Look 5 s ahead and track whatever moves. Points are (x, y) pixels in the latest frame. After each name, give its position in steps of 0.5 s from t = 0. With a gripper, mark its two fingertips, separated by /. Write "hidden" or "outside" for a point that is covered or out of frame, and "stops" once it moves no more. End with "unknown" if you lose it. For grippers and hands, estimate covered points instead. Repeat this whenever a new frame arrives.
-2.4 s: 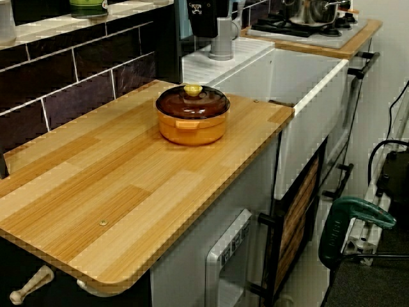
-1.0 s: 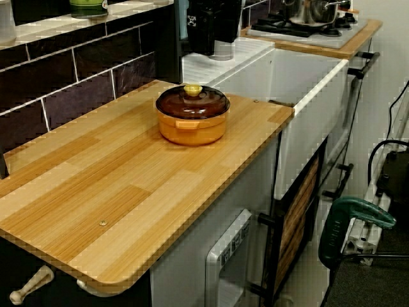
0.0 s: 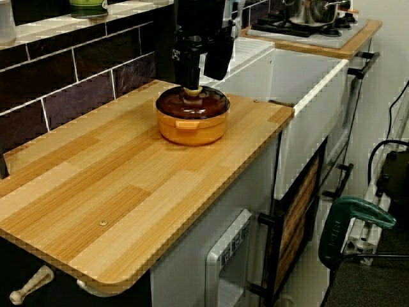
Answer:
brown glass lid with yellow knob: (193, 102) (193, 102) (192, 102) (192, 103) (191, 63) (189, 14) (180, 3) (169, 1) (155, 17) (135, 57) (116, 97)
black robot gripper: (189, 88)/(215, 79) (186, 91)/(209, 82) (183, 94)/(203, 85) (180, 97)/(197, 88) outside outside outside outside outside outside (102, 89)/(121, 78)

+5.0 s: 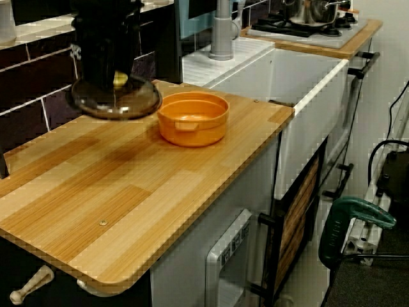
brown glass lid with yellow knob: (116, 97) (108, 164) (107, 182) (107, 187) stops
black robot gripper: (102, 89)/(121, 78) (94, 159)/(115, 146) (89, 170)/(113, 153) (85, 166)/(112, 144) (97, 148)/(125, 124) (132, 106)/(158, 87) (152, 104)/(176, 85) (165, 111)/(187, 93) (163, 122)/(185, 105) (162, 132)/(183, 117) (165, 130)/(181, 117)

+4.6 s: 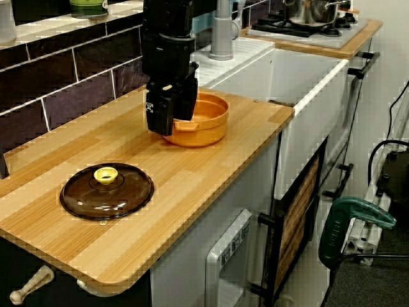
orange pot: (193, 119) (192, 110) (190, 101) (188, 44) (191, 6) hidden hidden hidden hidden hidden hidden
black robot gripper: (162, 134)/(183, 120) (166, 129)/(181, 116) (170, 123)/(179, 113) (165, 64)/(175, 54) (167, 15)/(176, 9) outside outside outside outside outside outside

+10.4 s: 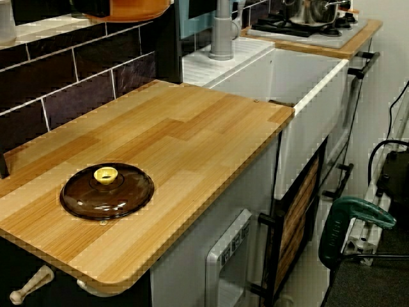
orange pot: (128, 4) (144, 3) (161, 2) (178, 1) (189, 10) (197, 23) (194, 49) (192, 77) (191, 106) (190, 117) (190, 117)
black robot gripper: (97, 16)/(109, 6) outside outside outside outside (182, 41)/(189, 30) (180, 68)/(187, 56) (178, 101)/(187, 84) (176, 134)/(186, 112) (167, 142)/(180, 118) (154, 134)/(170, 109)

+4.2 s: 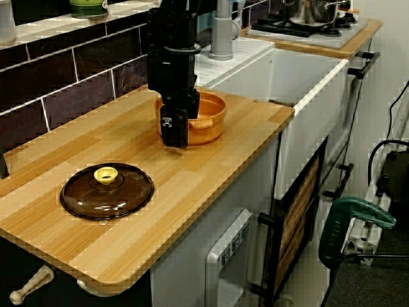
brown glass lid with yellow knob: (107, 191) (107, 191) (107, 191) (107, 191) (107, 191) (106, 191) (105, 191) (111, 180) (121, 162) (154, 113) (174, 84)
black robot gripper: (175, 147)/(186, 123) (162, 139)/(176, 115) (148, 131)/(166, 106) (132, 142)/(154, 117) (114, 166)/(140, 141) (100, 185)/(128, 162) (102, 188)/(123, 173) (108, 178)/(125, 165) (116, 159)/(132, 145) (151, 108)/(167, 97) (171, 77)/(188, 68)

